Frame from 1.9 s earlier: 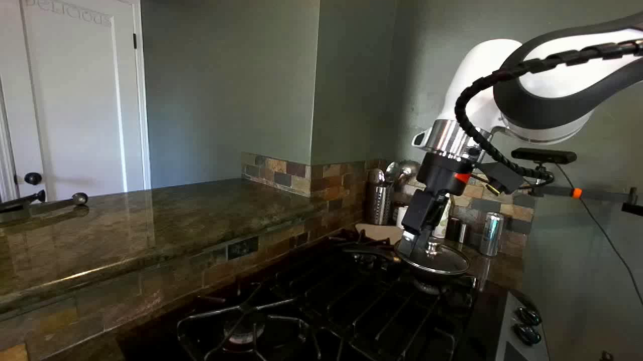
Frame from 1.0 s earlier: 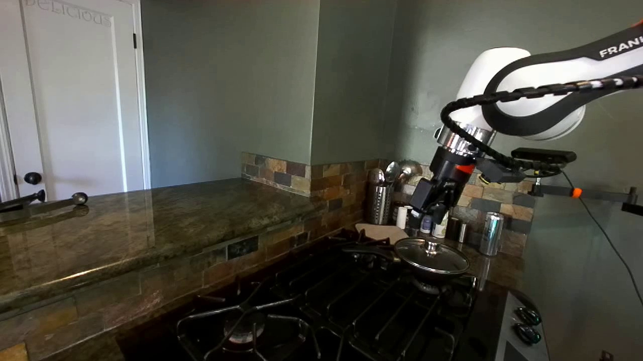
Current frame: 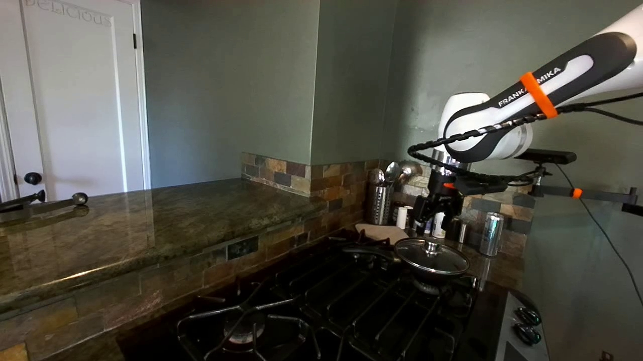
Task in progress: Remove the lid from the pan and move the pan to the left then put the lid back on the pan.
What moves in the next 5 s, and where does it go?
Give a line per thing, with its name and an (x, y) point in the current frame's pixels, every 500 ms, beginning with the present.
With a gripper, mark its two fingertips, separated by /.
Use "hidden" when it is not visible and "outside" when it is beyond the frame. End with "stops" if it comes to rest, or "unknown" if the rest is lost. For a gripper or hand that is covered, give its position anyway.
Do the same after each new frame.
glass lid with metal knob: (431, 257) (431, 257) (431, 257) (430, 257) (429, 257) (429, 257) (428, 257) (428, 257) (427, 256) (427, 255) (423, 239)
gripper: (444, 230)/(421, 235) (449, 237)/(426, 242) (447, 238)/(424, 242) (440, 238)/(418, 242) (431, 242)/(420, 245) (437, 238)/(414, 243) (434, 243)/(420, 246) (439, 240)/(417, 245) (434, 244)/(422, 247) (434, 241)/(422, 244) (430, 225)/(418, 227)

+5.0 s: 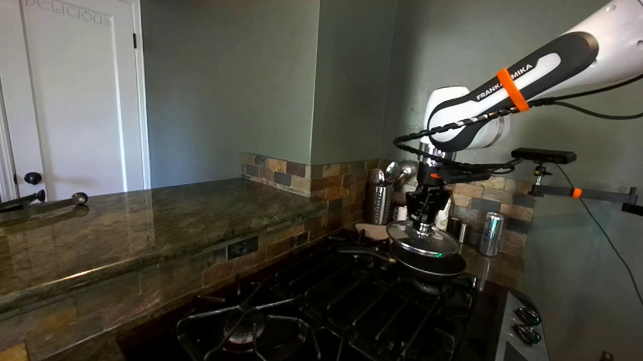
glass lid with metal knob: (423, 239) (403, 226) (375, 232) (349, 243) (326, 255) (315, 264) (315, 269) (317, 272) (319, 275) stops
gripper: (430, 225)/(418, 227) (411, 211)/(399, 215) (381, 212)/(370, 217) (356, 224)/(344, 231) (332, 236)/(321, 243) (322, 245)/(310, 252) (321, 251)/(310, 258) (322, 254)/(311, 261) (326, 258)/(315, 265) (325, 260)/(314, 268) (330, 248)/(310, 261)

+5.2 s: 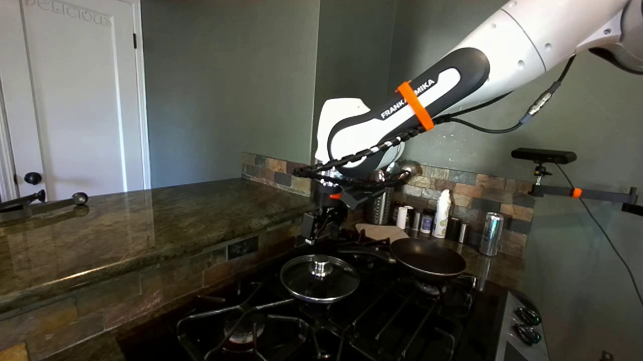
dark frying pan: (420, 260) (420, 260) (420, 260) (420, 260) (420, 260) (420, 260) (423, 262) (426, 264) (430, 269) (426, 277) (421, 286)
gripper: (333, 239)/(313, 252) (362, 231)/(355, 245) (384, 233)/(384, 247) (377, 238)/(375, 253) (374, 244)/(373, 259) (370, 248)/(368, 258) (370, 252)/(369, 257) (371, 250)/(370, 256) (379, 248)/(376, 252) (389, 251)/(383, 255) (389, 249)/(381, 251)

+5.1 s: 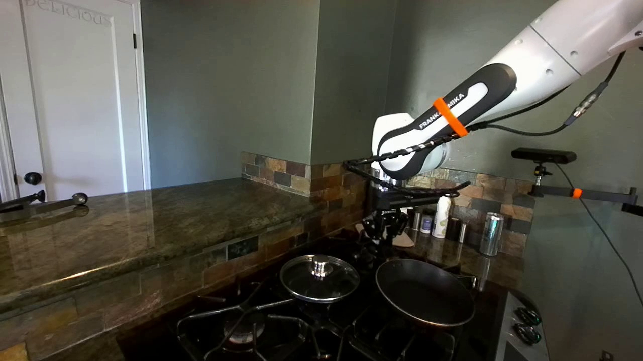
dark frying pan: (420, 288) (414, 304) (410, 313) (409, 314) (410, 315) (406, 320) (388, 327) (372, 332) (357, 338) (347, 343) (345, 345)
gripper: (389, 249)/(380, 251) (396, 259)/(385, 260) (402, 266)/(390, 266) (402, 266)/(391, 266) (404, 266)/(392, 266) (402, 272)/(390, 272) (392, 278)/(380, 277) (383, 284)/(371, 283) (376, 291)/(363, 290) (370, 296)/(357, 294) (369, 297)/(356, 296)

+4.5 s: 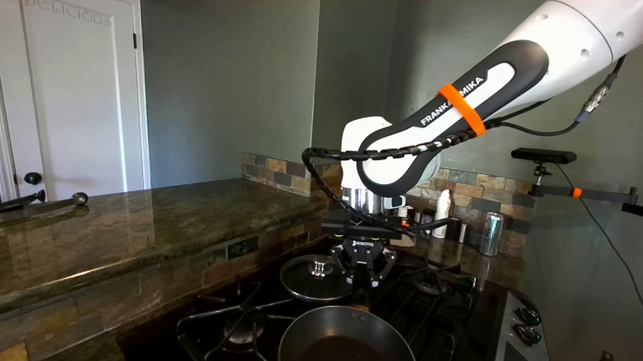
gripper: (370, 296)/(357, 294) (369, 297)/(356, 296) (372, 298)/(353, 296) (382, 291)/(341, 286) (382, 260)/(342, 255) (374, 236)/(339, 239) (355, 237)/(327, 247) (338, 248)/(318, 265) (336, 252)/(318, 269) (333, 258)/(316, 272) (326, 261)/(314, 271)

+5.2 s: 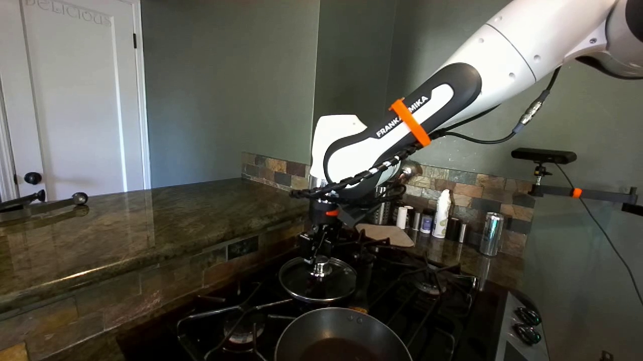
glass lid with metal knob: (318, 279) (316, 280) (315, 280) (311, 267) (302, 253) (297, 252) (304, 272) (321, 293) (338, 309) (342, 326) (345, 337)
gripper: (326, 258)/(311, 271) (321, 261)/(310, 269) (321, 260)/(311, 269) (316, 250)/(305, 257) (308, 234)/(297, 242) (303, 229)/(291, 237) (306, 249)/(295, 261) (325, 263)/(313, 277) (344, 277)/(330, 292) (347, 291)/(331, 306) (349, 301)/(333, 318)

